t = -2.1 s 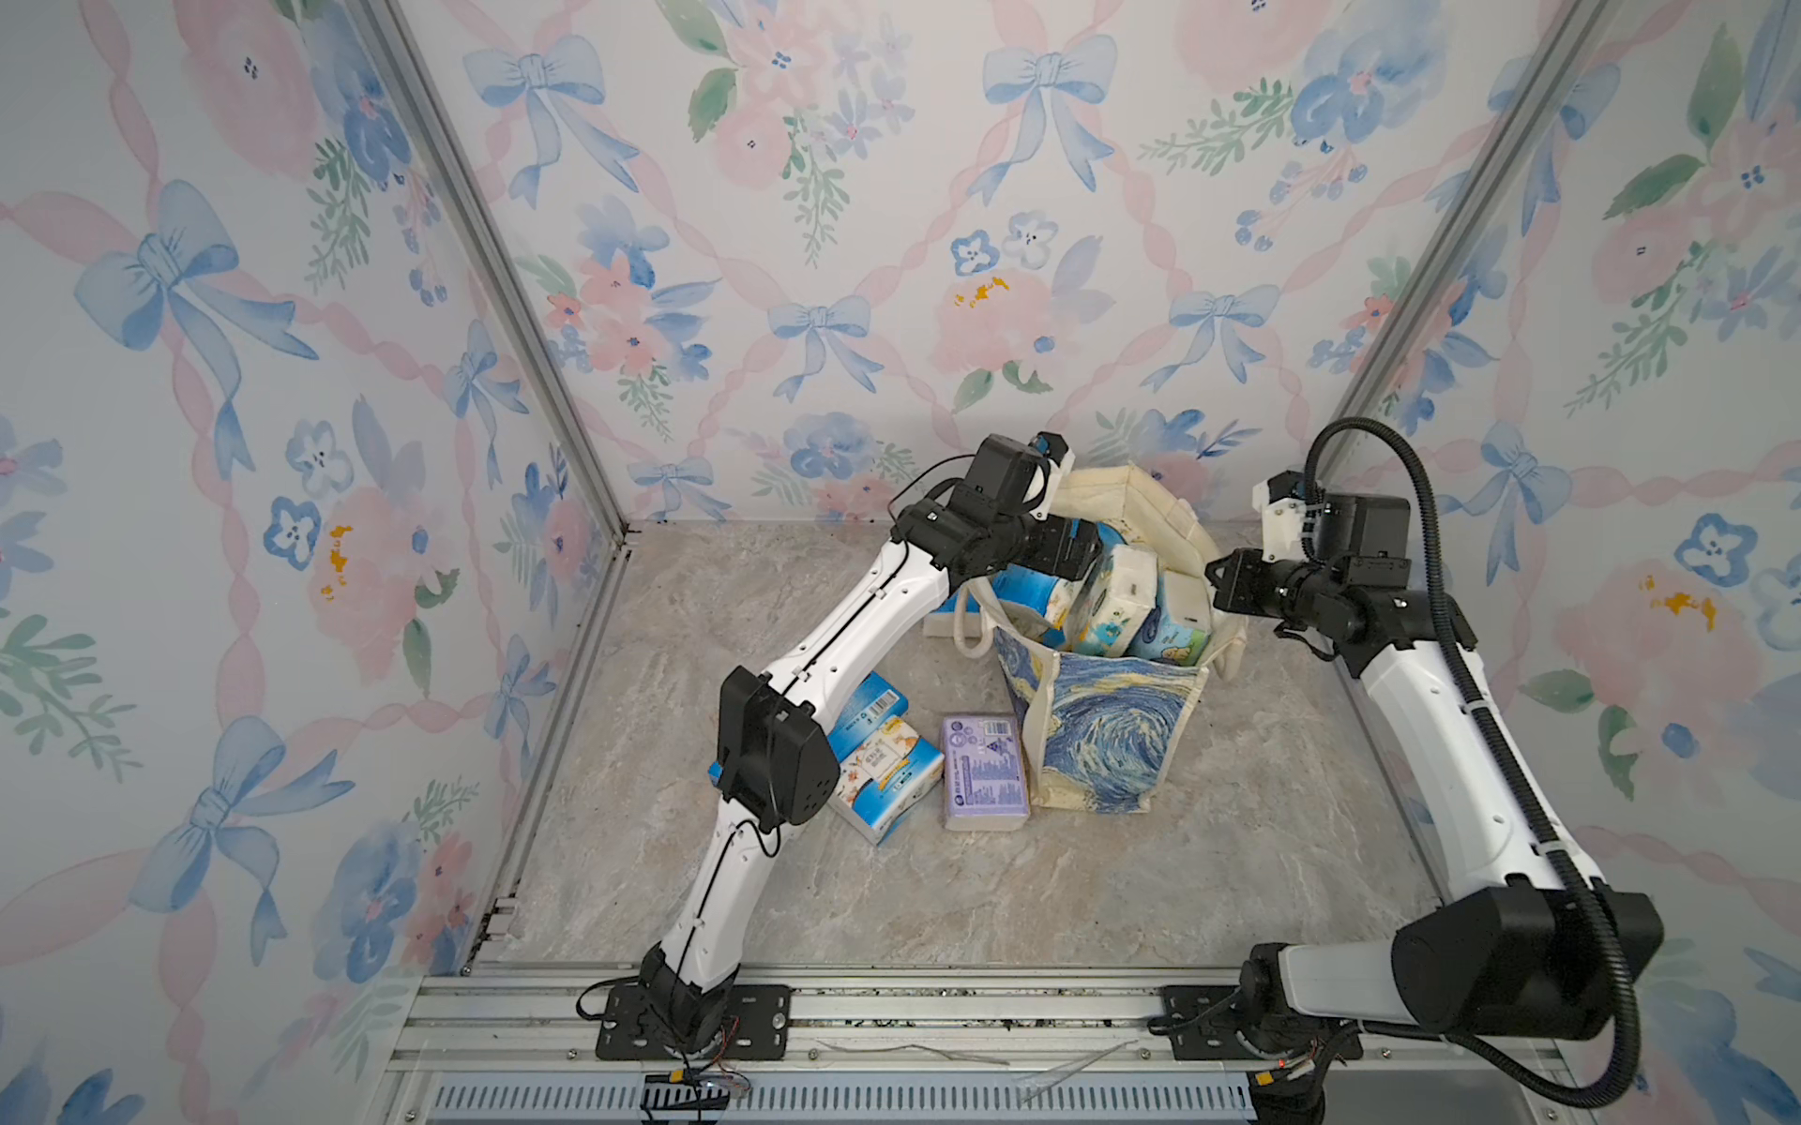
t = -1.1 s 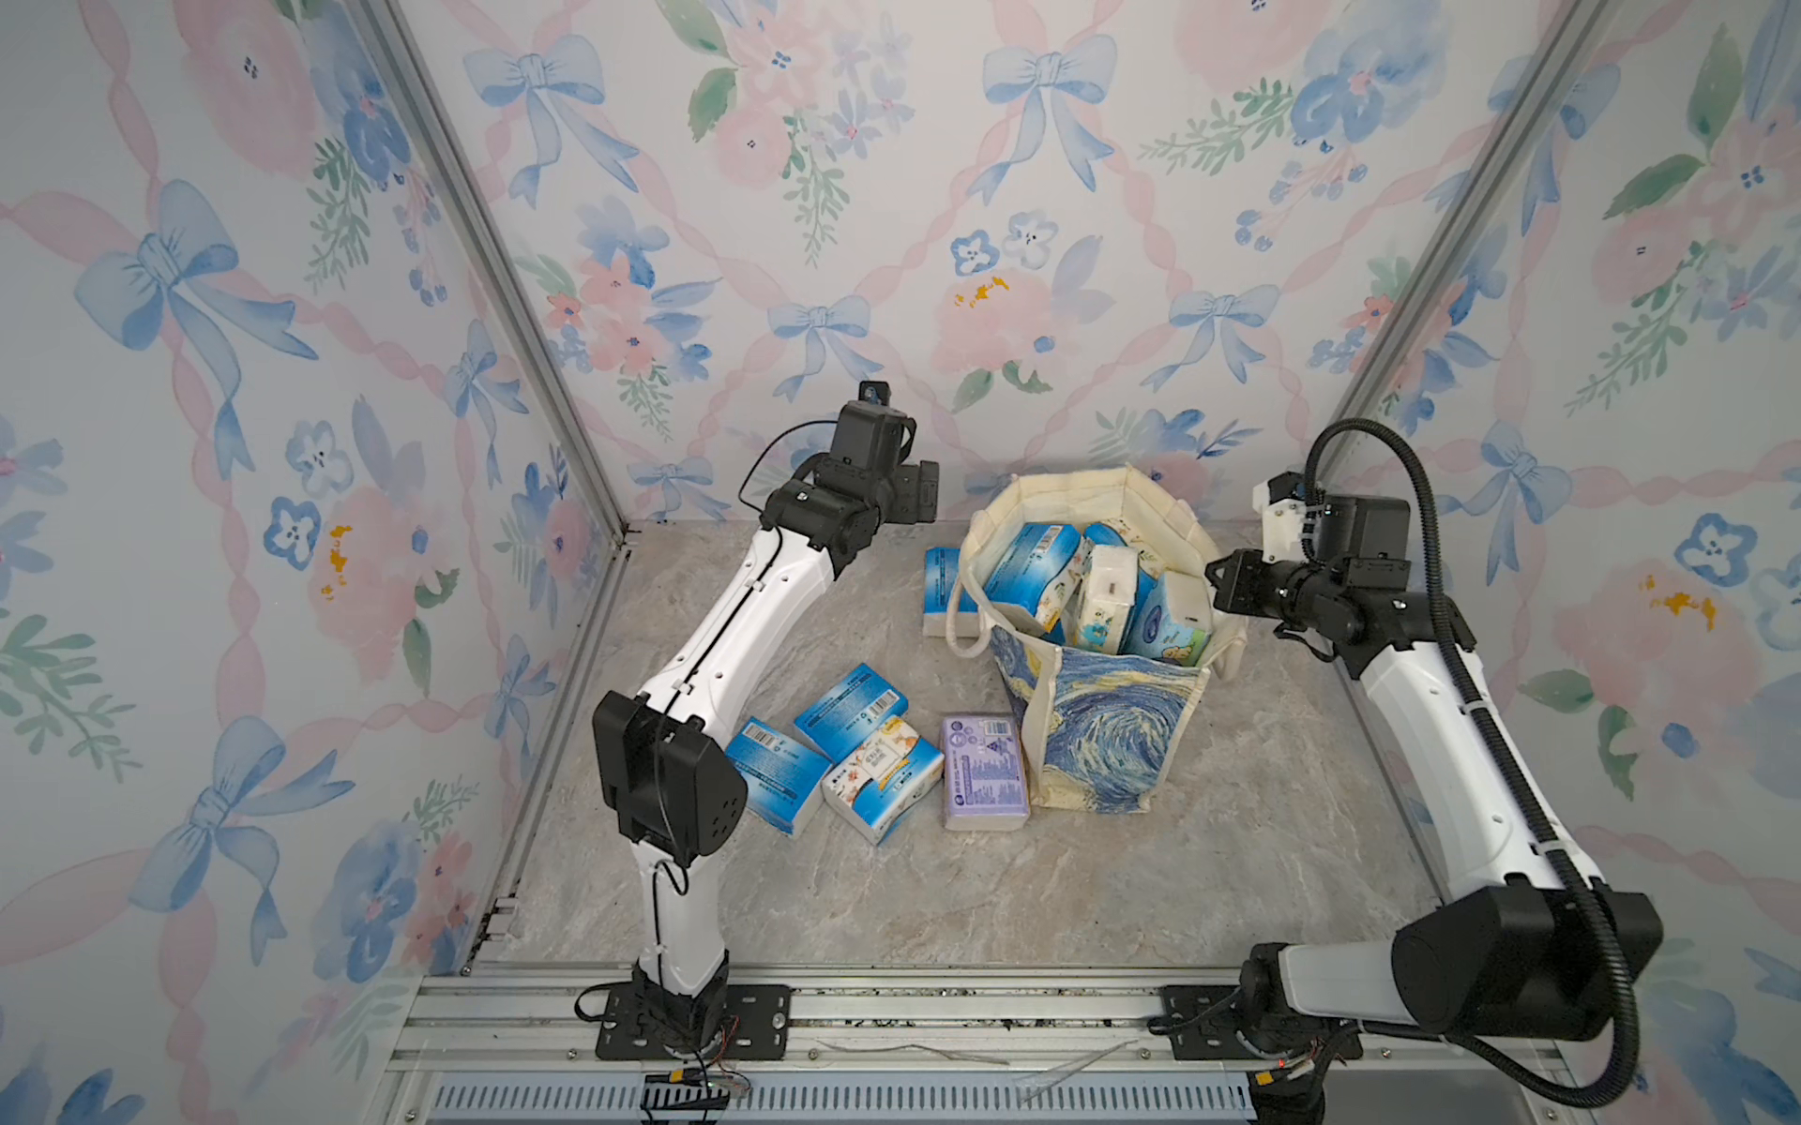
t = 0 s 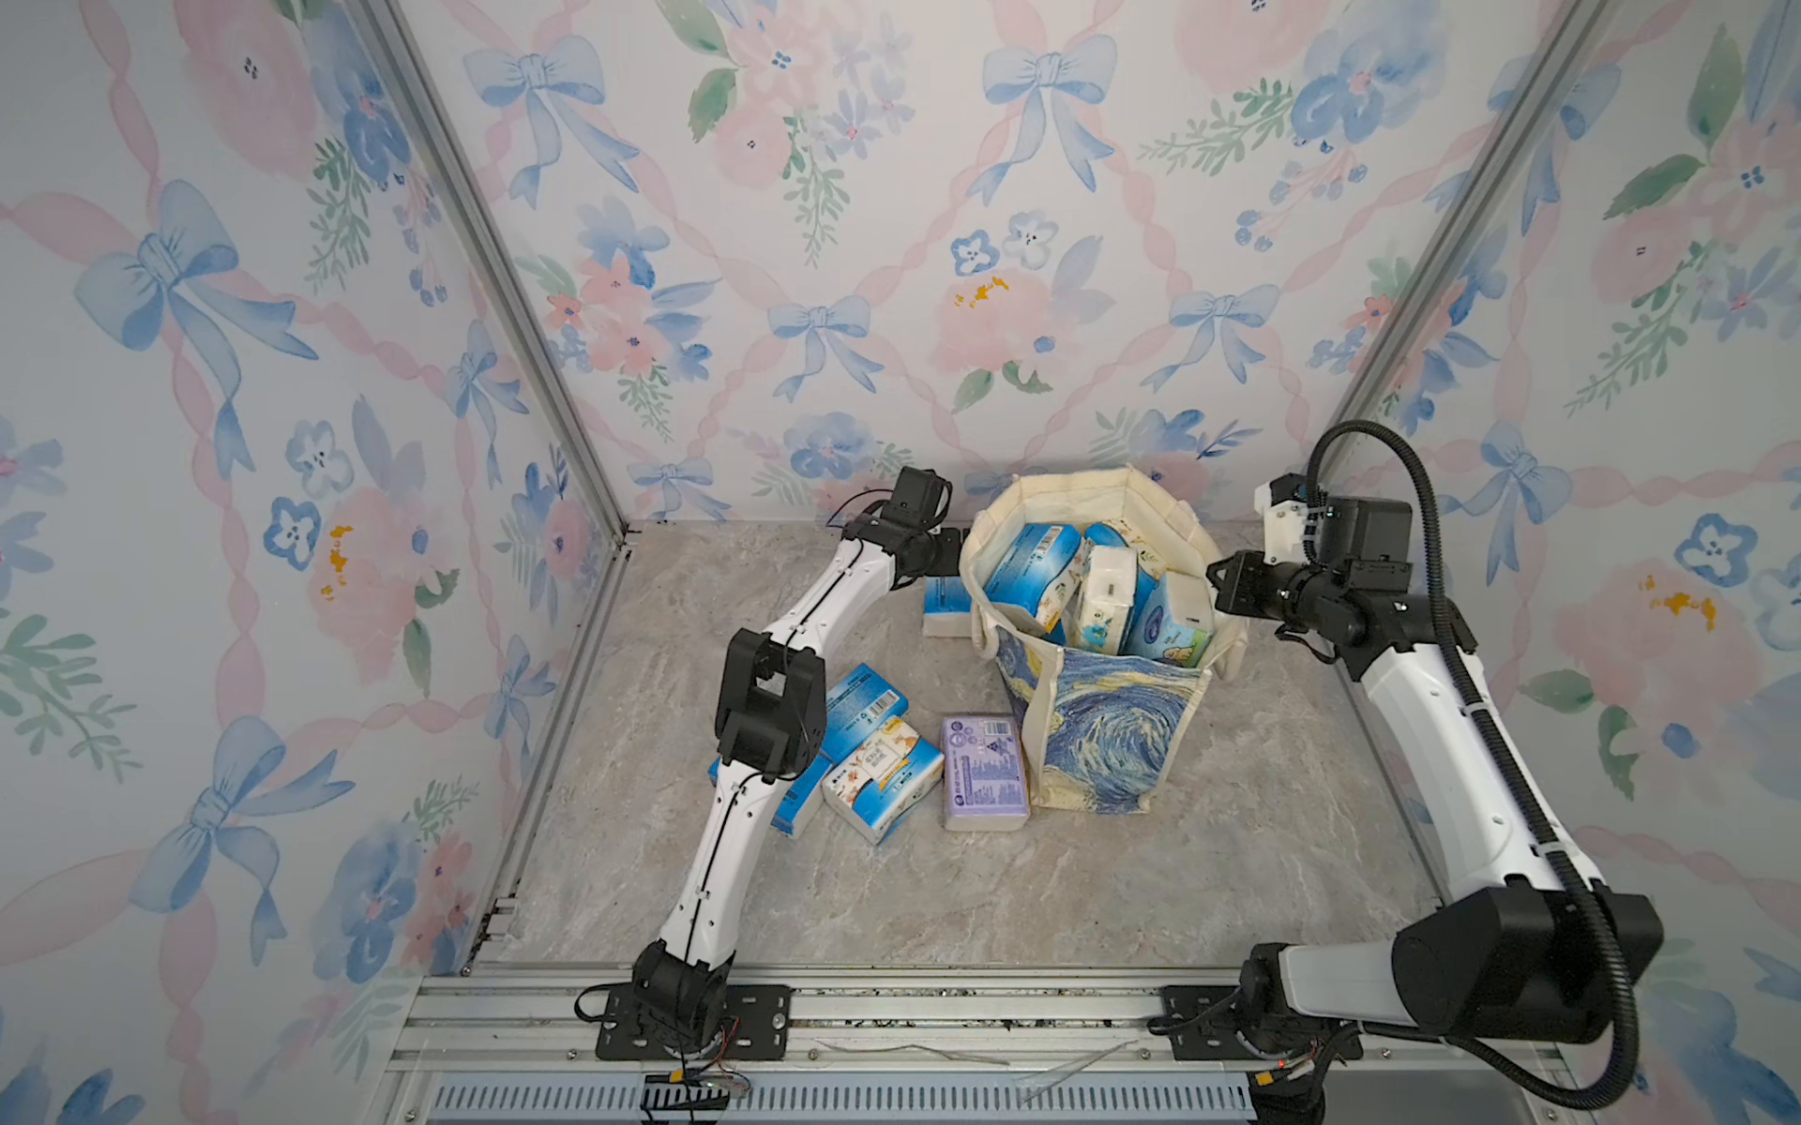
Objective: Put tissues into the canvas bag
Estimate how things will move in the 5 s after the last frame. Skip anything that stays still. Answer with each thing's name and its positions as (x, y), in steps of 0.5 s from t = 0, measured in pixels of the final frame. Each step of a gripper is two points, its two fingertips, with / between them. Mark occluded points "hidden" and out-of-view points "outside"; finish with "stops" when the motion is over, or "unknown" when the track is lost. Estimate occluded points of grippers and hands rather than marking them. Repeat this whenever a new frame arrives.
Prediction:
blue tissue pack: (954, 591) (953, 591) (944, 600) (912, 631) (891, 657) (896, 663) (890, 661) (882, 657) (905, 598) (950, 503) (1064, 461)
robot's left gripper: (920, 558)/(976, 556) (928, 578)/(983, 577) (922, 590)/(972, 591) (889, 624)/(938, 629) (861, 643)/(922, 651) (877, 647)/(937, 655) (882, 655)/(941, 667) (875, 655)/(929, 666) (808, 619)/(858, 621) (845, 542)/(899, 547) (1026, 475)/(1084, 496)

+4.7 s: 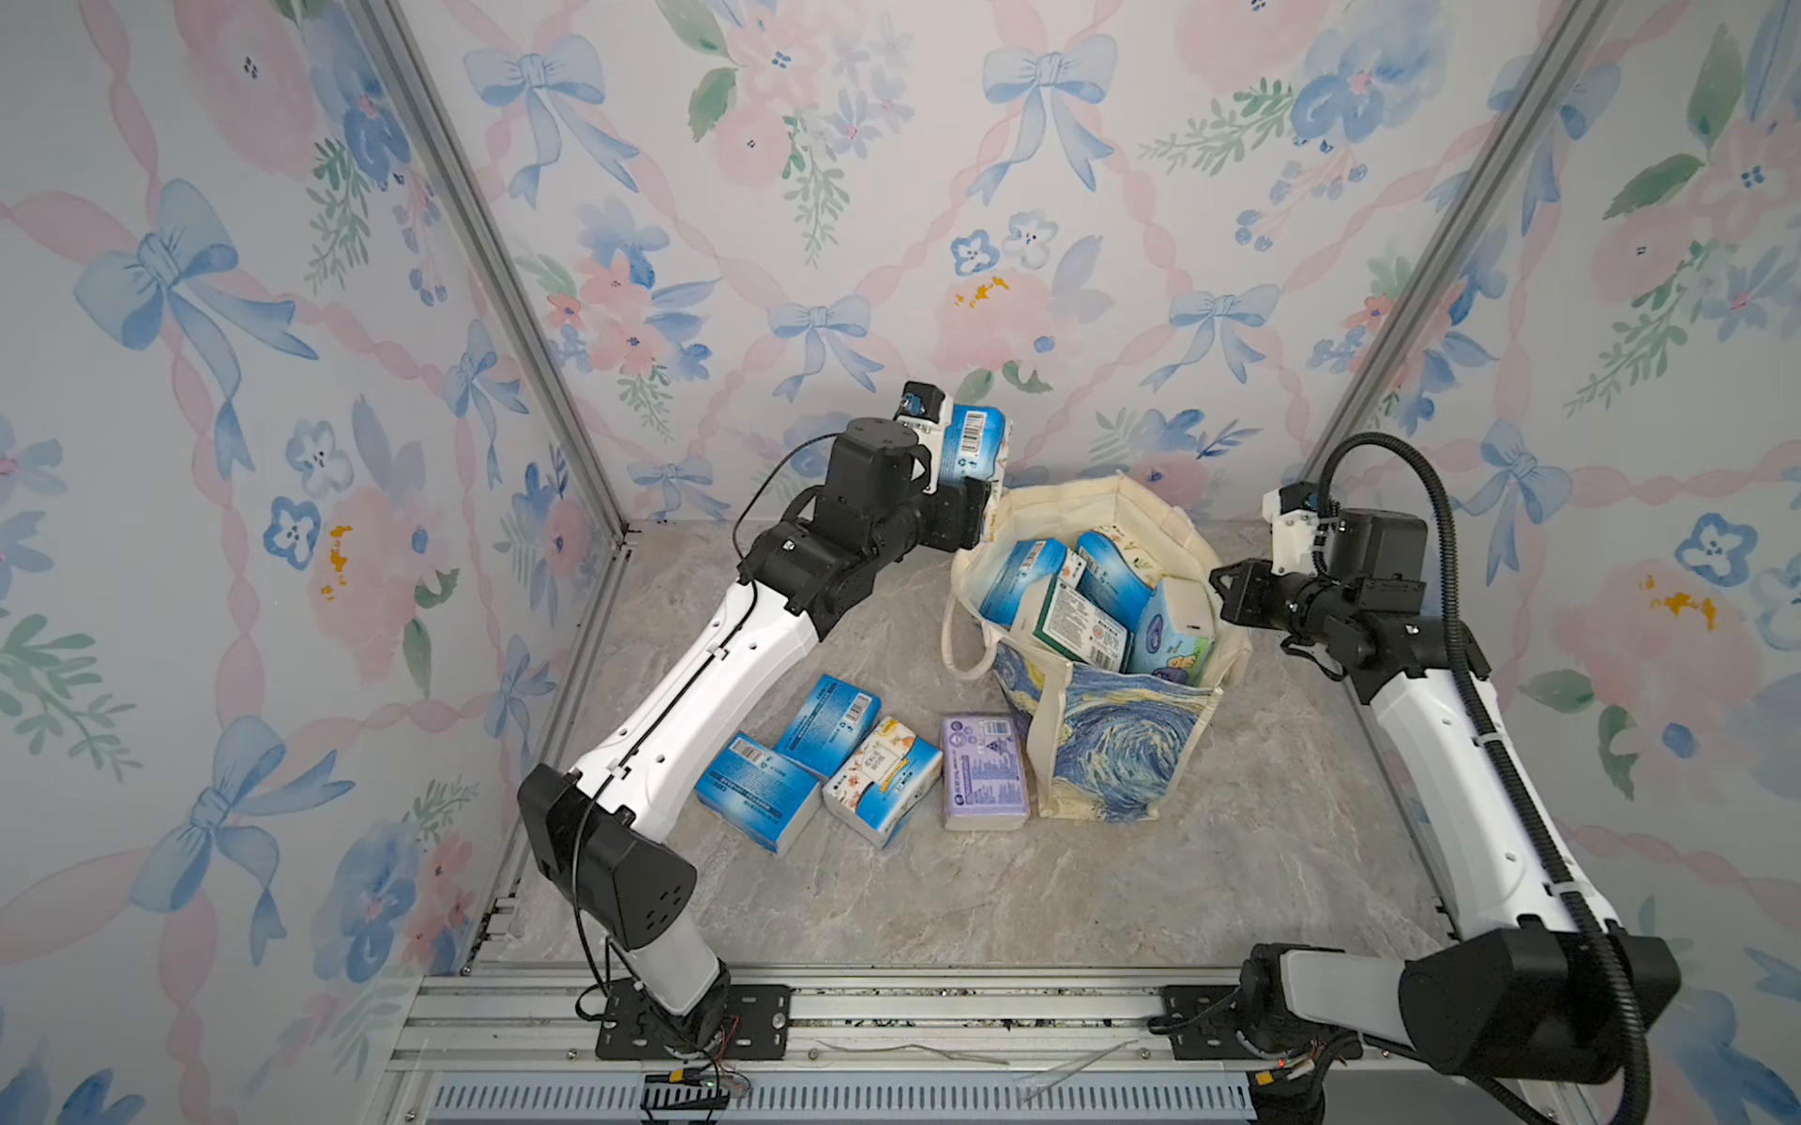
canvas bag with swirl print: (1106, 650) (1106, 650) (1106, 650) (1106, 650) (1106, 650) (1105, 650) (1103, 650) (1100, 632) (1098, 616) stops
blue tissue pack: (971, 458) (1083, 489) (1126, 548) (1127, 565) (1123, 568) (1122, 567) (1120, 566) (1104, 548) (1094, 540) stops
robot's left gripper: (927, 475)/(987, 488) (1082, 523)/(1135, 543) (1080, 545)/(1143, 569) (1046, 513)/(1109, 539) (930, 519)/(960, 523) (956, 532)/(996, 539) (987, 528)/(989, 528) (1006, 550)/(1008, 551) (1006, 576)/(1008, 576) (992, 553)/(994, 553) (997, 565)/(999, 565)
robot's right gripper: (1213, 571)/(1216, 571) (1214, 571)/(1217, 571) (1219, 569)/(1222, 570) (1219, 570)/(1222, 570) (1219, 570)/(1222, 570) (1219, 570)/(1222, 570) (1217, 568)/(1218, 568) (1181, 515)/(1181, 515) (1136, 458)/(1142, 459) (1200, 504)/(1232, 509) (1201, 553)/(1235, 562)

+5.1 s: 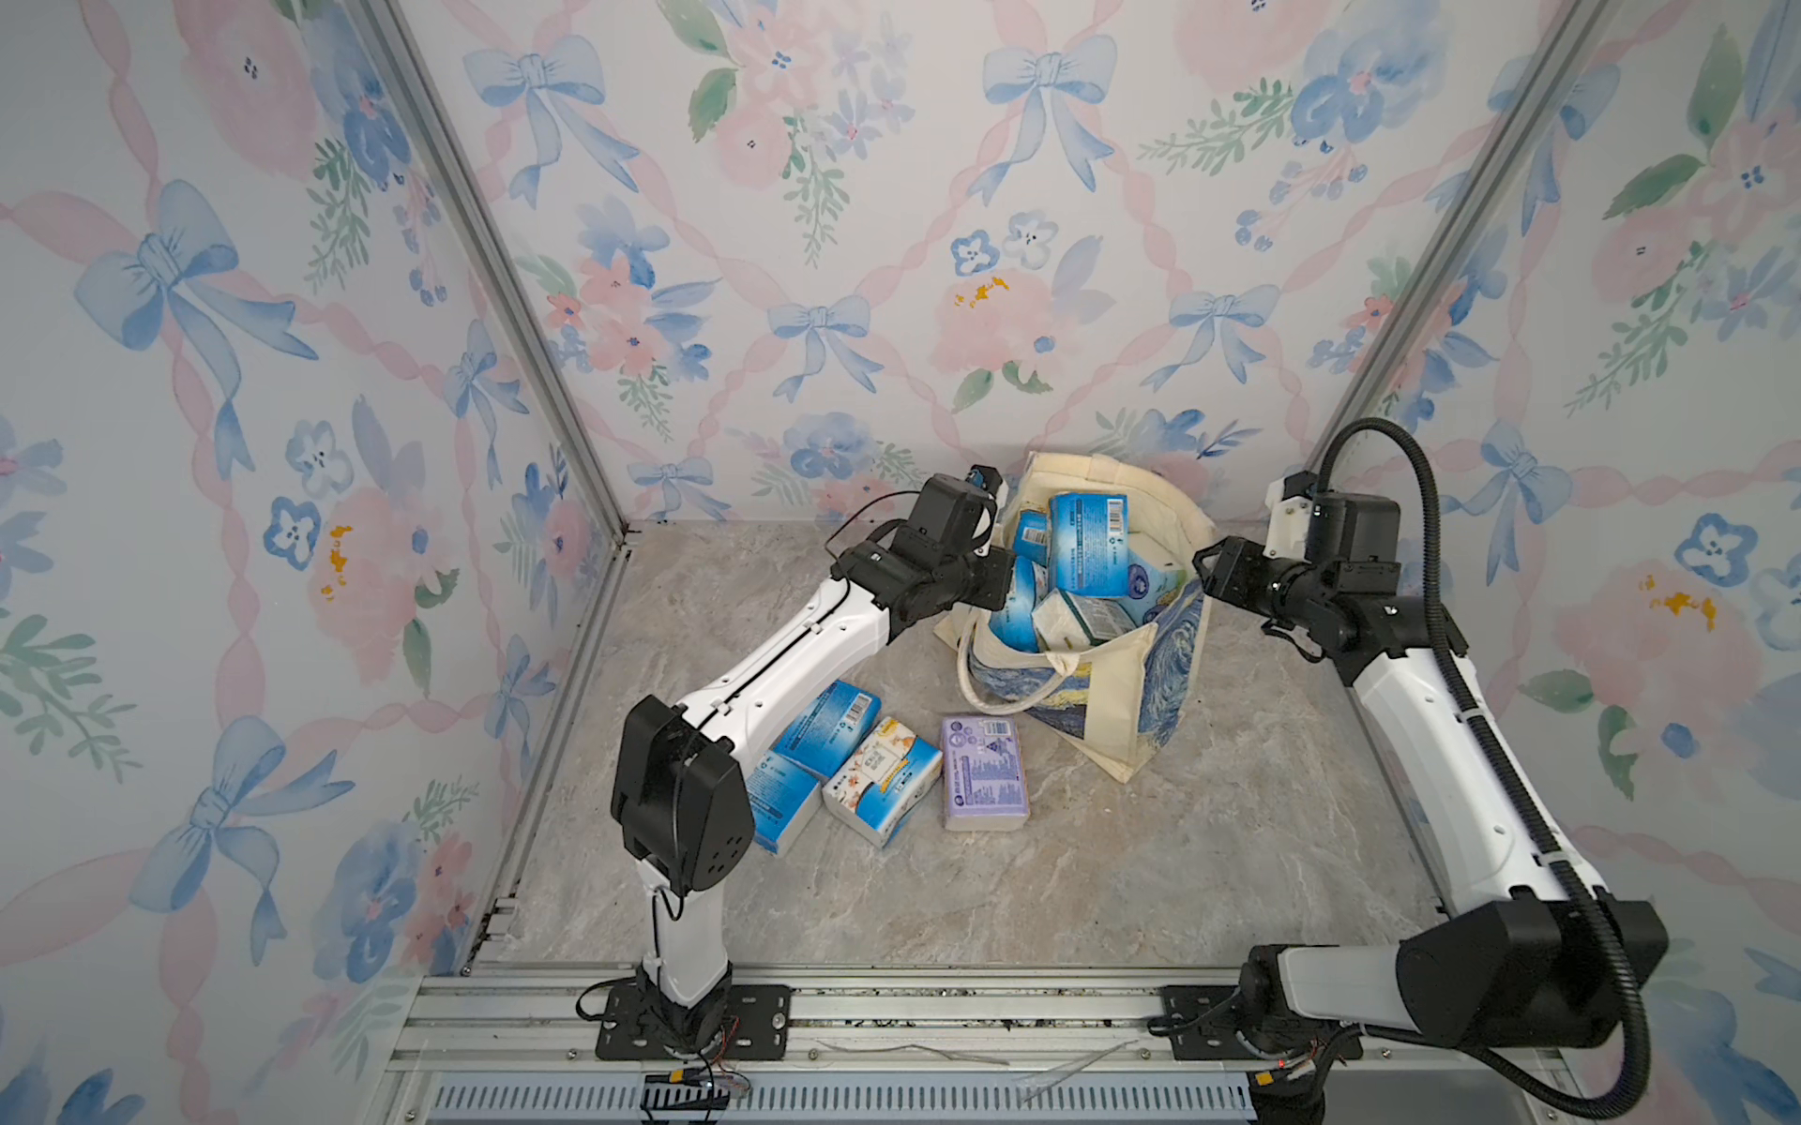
canvas bag with swirl print: (1089, 610) (1084, 610) (1082, 612) (1079, 613) (1074, 615) (1058, 602) (1034, 579) (1014, 561) stops
blue tissue pack: (1089, 546) (1087, 550) (1086, 553) (1086, 554) (1085, 556) (1063, 548) (1029, 533) (1001, 523) (1013, 540) (1025, 554) (1027, 551)
blue tissue pack: (1019, 593) (1017, 598) (1014, 601) (1011, 600) (1003, 594) (986, 580) (964, 563) stops
robot's left gripper: (1002, 569)/(1004, 570) (1002, 570)/(1004, 571) (969, 505)/(1002, 513) (996, 497)/(1028, 508) (1008, 495)/(1009, 495) (923, 530)/(925, 530) (871, 532)/(872, 532) (894, 517)/(895, 517) (923, 560)/(925, 560) (927, 557)/(928, 557) (923, 542)/(930, 542)
robot's right gripper: (1195, 553)/(1228, 563) (1193, 570)/(1201, 572) (1190, 581)/(1190, 581) (1185, 584)/(1186, 584) (1177, 588)/(1177, 588) (1170, 548)/(1170, 548) (1140, 508)/(1140, 508) (1131, 485)/(1132, 485) (1110, 497)/(1139, 501) (1059, 528)/(1094, 529) (1105, 564)/(1106, 564)

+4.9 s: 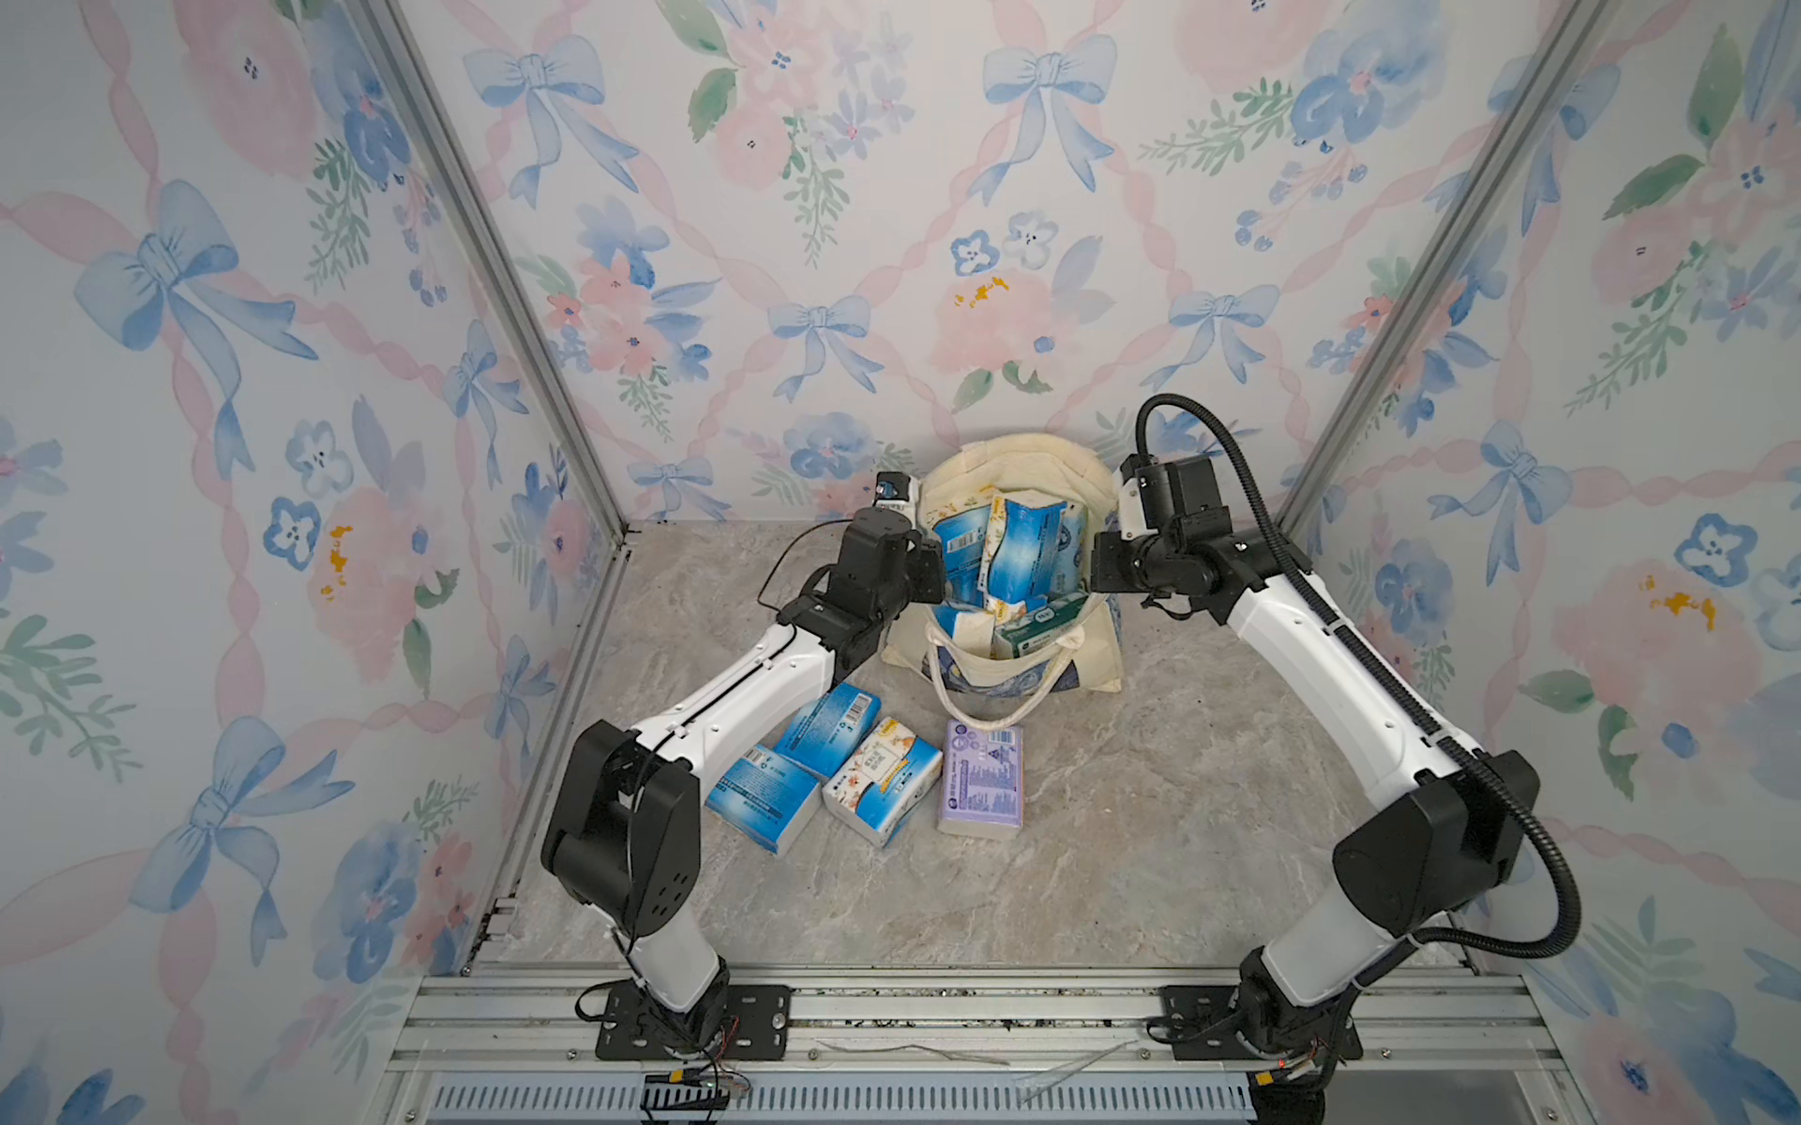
purple tissue pack: (982, 776) (982, 776) (982, 776) (982, 776) (982, 776) (980, 776) (978, 775) (971, 771) (966, 764) (961, 758) (954, 749)
robot's right gripper: (1099, 556)/(1100, 556) (1147, 596)/(1149, 596) (1113, 611)/(1152, 609) (1055, 741)/(1109, 734) (1009, 784)/(1053, 802) (990, 799)/(1025, 824) (975, 787)/(1003, 809) (983, 784)/(998, 794) (981, 775)/(1000, 783) (957, 770)/(981, 786) (955, 750)/(964, 770)

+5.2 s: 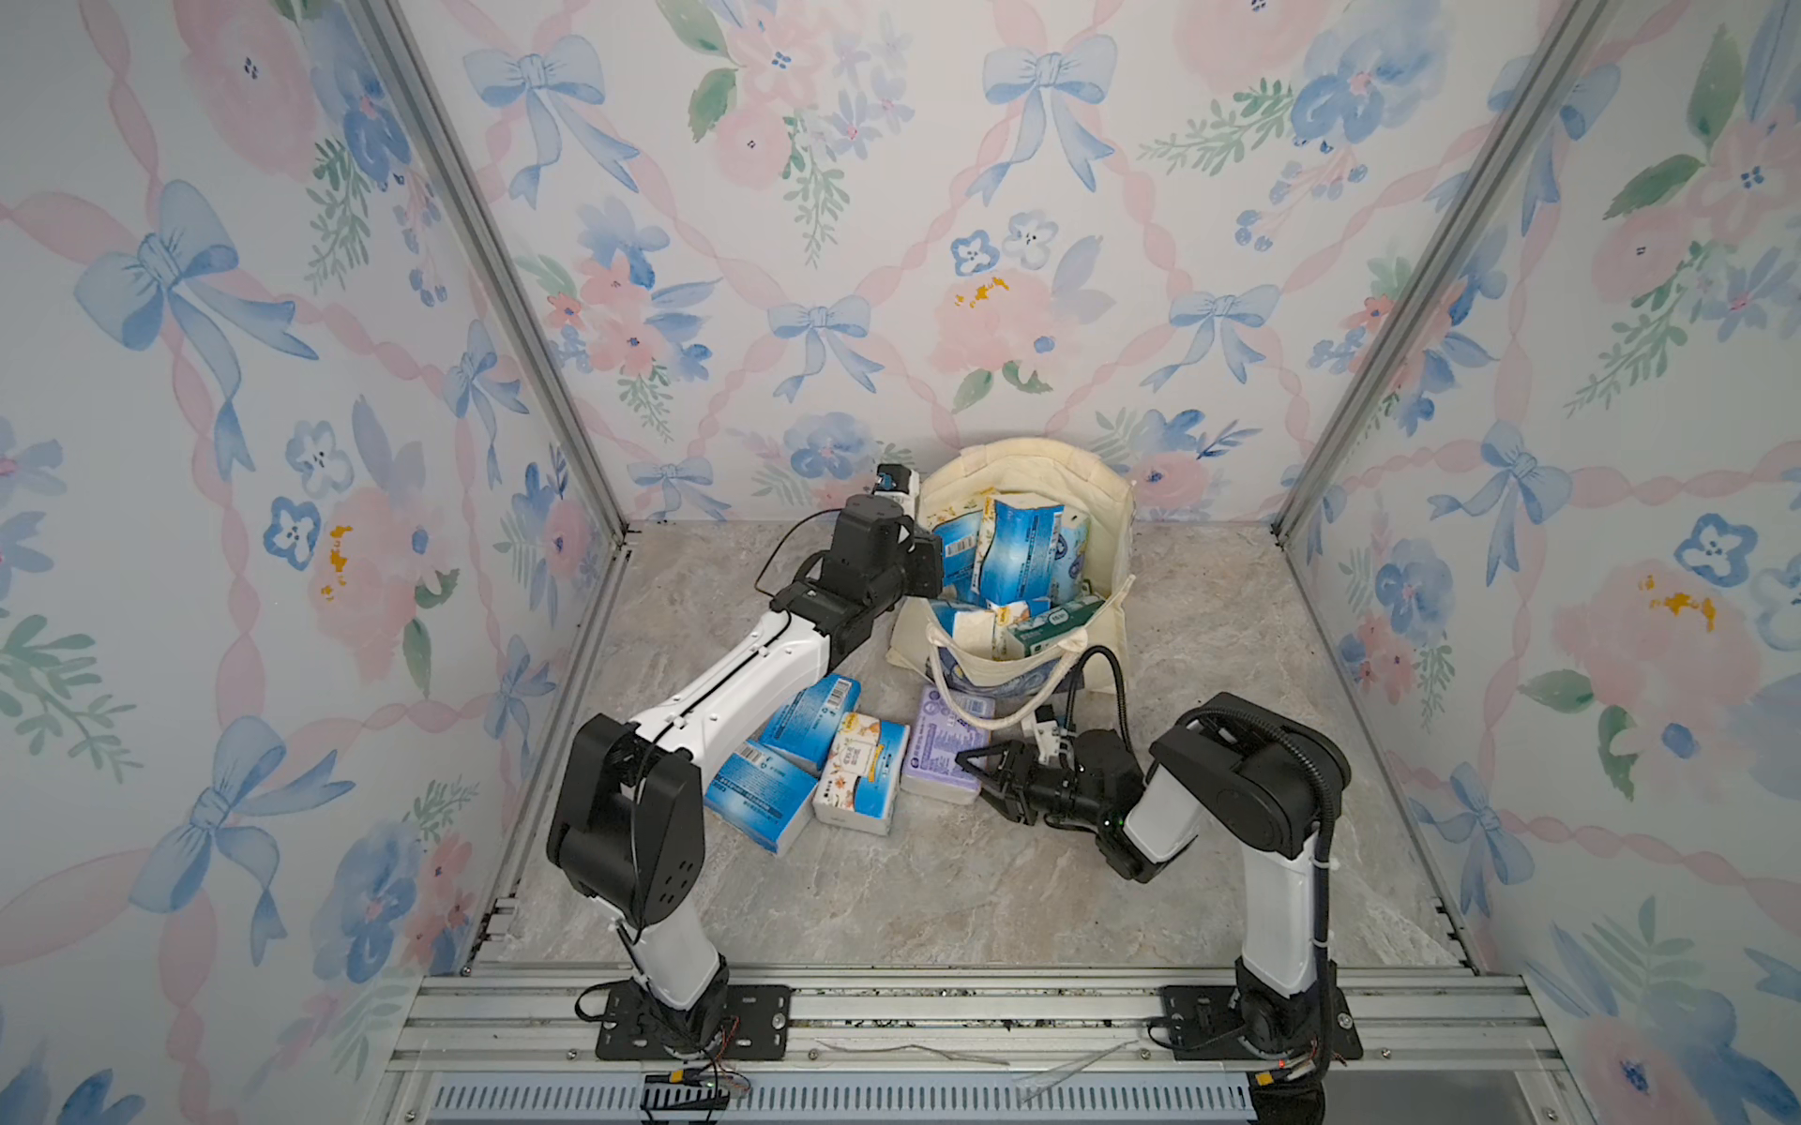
purple tissue pack: (951, 745) (964, 762) (992, 797) (1030, 825) (1019, 718) (1008, 610) (988, 554) (993, 580) (1005, 597) stops
robot's left gripper: (934, 544)/(935, 544) (934, 544)/(935, 544) (933, 541)/(934, 541) (937, 537)/(938, 537) (937, 537)/(938, 537) (937, 537)/(938, 538) (937, 537)/(938, 537) (936, 537)/(937, 537) (927, 534)/(928, 534) (910, 525)/(933, 526) (792, 574)/(807, 573)
robot's right gripper: (962, 756)/(968, 773) (977, 775)/(983, 785) (1009, 800)/(1021, 803) (1065, 861)/(1081, 861) (1128, 752)/(1144, 747) (1064, 576)/(1082, 569) (994, 571)/(1015, 564) (994, 573)/(1036, 562) (1046, 558)/(1091, 541) (1020, 692)/(1057, 675) (988, 789)/(1020, 778)

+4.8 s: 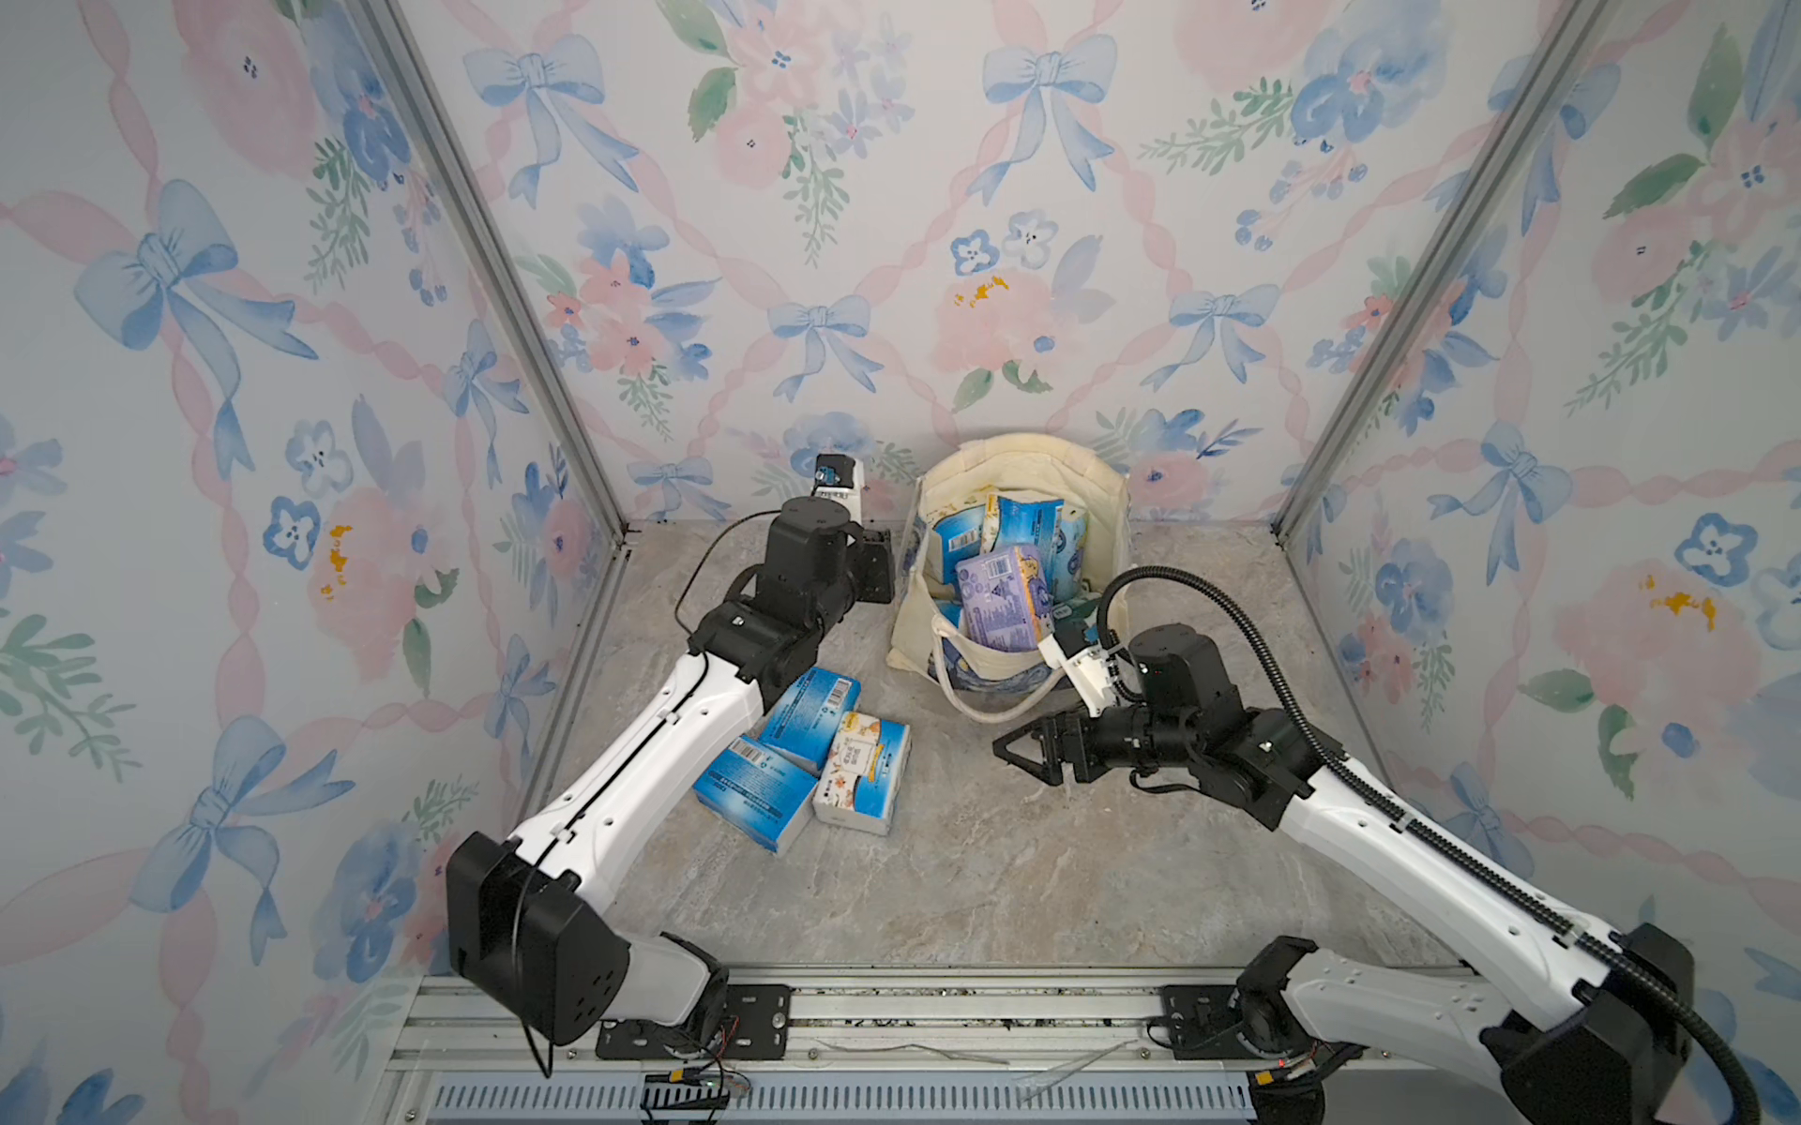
orange, white and blue tissue pack: (861, 773) (861, 773) (874, 774) (895, 776) (895, 776) (895, 776) (901, 784) (927, 831) (954, 883) stops
blue tissue pack: (810, 720) (810, 720) (821, 716) (839, 709) (850, 706) (850, 703) (860, 714) (889, 757) (909, 796) stops
robot's left gripper: (866, 534)/(888, 536) (710, 696)/(720, 692) (739, 728)/(741, 728) (812, 749)/(813, 749) (857, 745)/(857, 745) (814, 629)/(818, 628) (820, 659)/(820, 659) (870, 713)/(870, 713) (854, 704)/(854, 704) (743, 746)/(743, 746) (678, 808)/(678, 808)
robot's right gripper: (996, 747)/(1028, 730) (973, 804)/(1005, 788) (976, 805)/(1011, 785) (973, 810)/(1009, 791) (972, 816)/(1010, 800) (977, 811)/(1017, 796) (991, 808)/(1032, 794) (999, 803)/(1040, 791) (995, 812)/(1034, 796) (994, 799)/(1032, 778) (1001, 783)/(1034, 762)

